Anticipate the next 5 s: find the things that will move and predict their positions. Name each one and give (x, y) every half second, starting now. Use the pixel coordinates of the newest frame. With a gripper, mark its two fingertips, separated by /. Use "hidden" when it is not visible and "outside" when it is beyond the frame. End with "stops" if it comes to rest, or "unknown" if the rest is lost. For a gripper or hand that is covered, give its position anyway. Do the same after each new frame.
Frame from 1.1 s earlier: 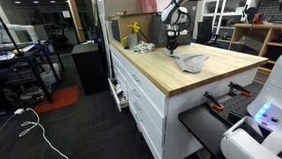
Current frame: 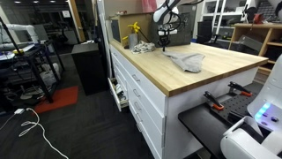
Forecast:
gray cloth: (186, 61) (186, 60) (184, 60) (181, 59) stops
gripper: (164, 51)/(164, 51) (169, 53)/(169, 53) (165, 53)/(165, 53) (162, 53)/(162, 53) (164, 52)/(163, 52) (174, 49)/(169, 49) (178, 43)/(168, 42) (171, 40)/(160, 38) (165, 39)/(155, 38) (167, 44)/(157, 44) (167, 48)/(157, 47)

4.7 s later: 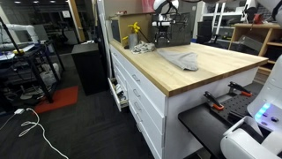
gripper: (167, 45)/(158, 45) (167, 48)/(157, 48) (168, 50)/(158, 49) (168, 53)/(161, 52) (168, 49)/(167, 49) (171, 53)/(171, 53) (176, 51)/(176, 51) (182, 51)/(181, 51) (185, 56)/(185, 56) (183, 61)/(183, 61) (183, 61)/(183, 61)

